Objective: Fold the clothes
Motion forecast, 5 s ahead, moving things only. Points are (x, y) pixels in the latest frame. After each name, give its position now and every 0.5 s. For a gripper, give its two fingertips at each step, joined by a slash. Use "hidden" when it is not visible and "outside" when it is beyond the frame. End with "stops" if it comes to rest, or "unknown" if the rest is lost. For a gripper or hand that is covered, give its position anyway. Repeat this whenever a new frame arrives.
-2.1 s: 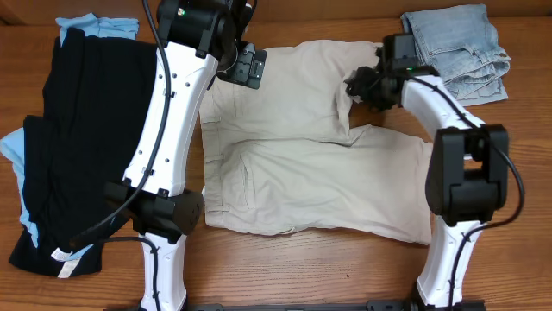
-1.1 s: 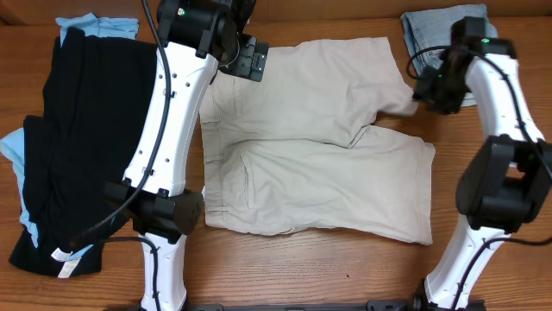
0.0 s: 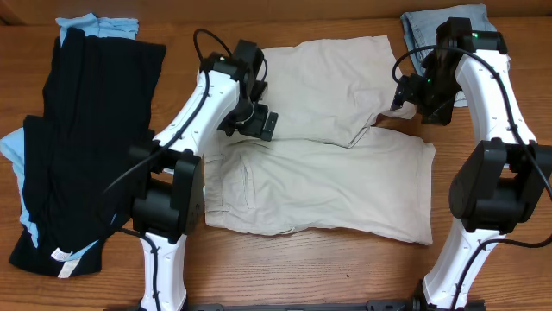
beige shorts: (313, 143) (313, 143) (307, 140) (288, 133) (273, 130) stops
robot's left gripper: (230, 129)/(267, 137) (216, 124)/(252, 131) (212, 117)/(248, 123) (164, 112)/(201, 115) (151, 69)/(199, 69) (148, 122)/(203, 116) (167, 217)/(191, 186) (190, 229)/(209, 199) (202, 215)/(202, 214) stops
robot's right gripper: (392, 109)/(422, 122) (392, 109)/(422, 122) (392, 109)/(422, 122) (397, 103)/(425, 113) (415, 80)/(445, 94) (421, 126)/(457, 144) (390, 154)/(432, 178) (383, 162)/(423, 185) (380, 176)/(408, 194) (372, 211)/(391, 227) (372, 221)/(382, 229)

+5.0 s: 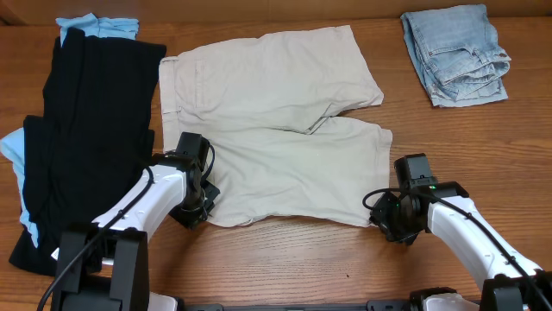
beige shorts: (273, 130) (272, 132) (281, 122) (297, 137) (288, 135) (280, 133) (274, 132) (272, 131) (272, 132) (274, 135) (298, 142)
robot's left gripper: (202, 215)/(202, 215) (187, 211)/(187, 211) (170, 155)/(170, 155) (176, 160)/(177, 159) (176, 156)/(177, 155) (165, 124)/(169, 120) (140, 120)/(171, 93) (135, 132)/(173, 111) (138, 135)/(178, 116) (139, 137)/(178, 119) (146, 138)/(186, 121)
robot's right gripper: (372, 221)/(382, 229) (380, 210)/(380, 210) (412, 137)/(412, 137) (433, 149)/(434, 149) (402, 94)/(402, 94) (371, 70)/(371, 70) (359, 65)/(393, 76) (362, 97)/(390, 100) (355, 124)/(376, 126) (370, 142)/(371, 142) (408, 161)/(409, 161)

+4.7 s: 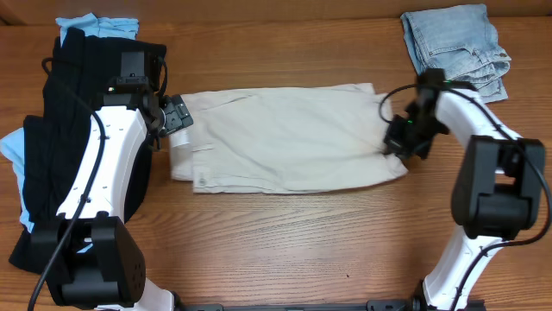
beige shorts: (287, 140) (305, 143) (309, 143) (309, 143) (317, 146) (328, 149) (336, 153) (301, 141) (263, 128) (275, 130) (296, 133)
robot's left gripper: (141, 139)/(180, 120) (148, 133)/(188, 119) (153, 126)/(193, 117) (186, 126)/(220, 127) (190, 134)/(223, 136) (210, 131)/(228, 132) (240, 146)/(241, 146) (207, 114)/(208, 114) (199, 89)/(201, 89) (225, 95)/(226, 95) (292, 93)/(294, 94)
robot's right gripper: (390, 155)/(390, 155) (405, 143)/(426, 156) (401, 123)/(428, 137) (390, 139)/(416, 152) (391, 139)/(417, 150) (391, 139)/(417, 151) (391, 139)/(415, 150) (388, 134)/(395, 138) (368, 132)/(368, 132) (354, 145)/(354, 145) (353, 145)/(353, 145)

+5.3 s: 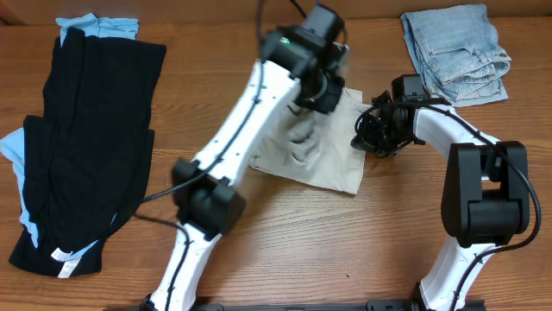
beige shorts: (309, 135) (306, 132) (306, 130) (306, 130) (304, 128) (309, 121) (346, 93) (411, 41) (428, 46) (444, 50) (458, 54)
robot's left gripper: (323, 104)/(336, 108) (309, 110)/(348, 117) (243, 87)/(283, 84) (229, 87)/(270, 85) (228, 87)/(269, 86) (227, 90)/(267, 90) (227, 90)/(267, 89) (227, 89)/(267, 89) (227, 87)/(268, 86) (229, 81)/(269, 81) (229, 81)/(269, 80)
robot's right gripper: (353, 144)/(353, 144) (370, 138)/(375, 142) (341, 130)/(372, 145) (336, 135)/(364, 146) (345, 139)/(346, 140) (346, 119)/(347, 119) (371, 77)/(371, 78) (441, 14)/(441, 15) outside (495, 44)/(497, 63) (518, 59)/(532, 87)

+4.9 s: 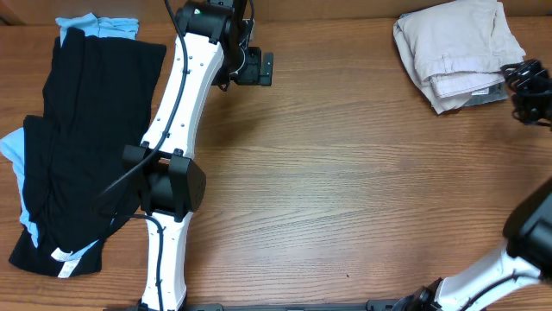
robot's left gripper: (229, 81)/(269, 81) (229, 80)/(269, 80) (229, 80)/(269, 80) (229, 80)/(269, 80) (229, 80)/(269, 80) (229, 80)/(269, 80) (229, 80)/(269, 80) (229, 80)/(269, 80) (229, 79)/(269, 78) (226, 29)/(270, 31) (177, 97)/(222, 98)
robot's right gripper: (505, 68)/(515, 95) (467, 44)/(507, 56) (369, 87)/(413, 75) (385, 74)/(436, 64) (394, 134)/(442, 122) (382, 177)/(426, 163) (387, 180)/(431, 172) (392, 178)/(437, 172) stops

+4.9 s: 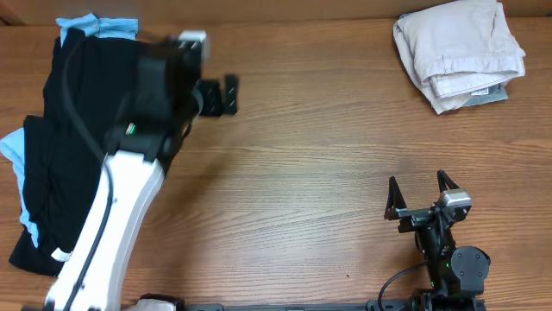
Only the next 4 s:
robot's left gripper: (187, 83)/(232, 85) (160, 139)/(206, 142) (152, 166)/(199, 168) (152, 178)/(198, 180) (153, 182)/(198, 184) stops

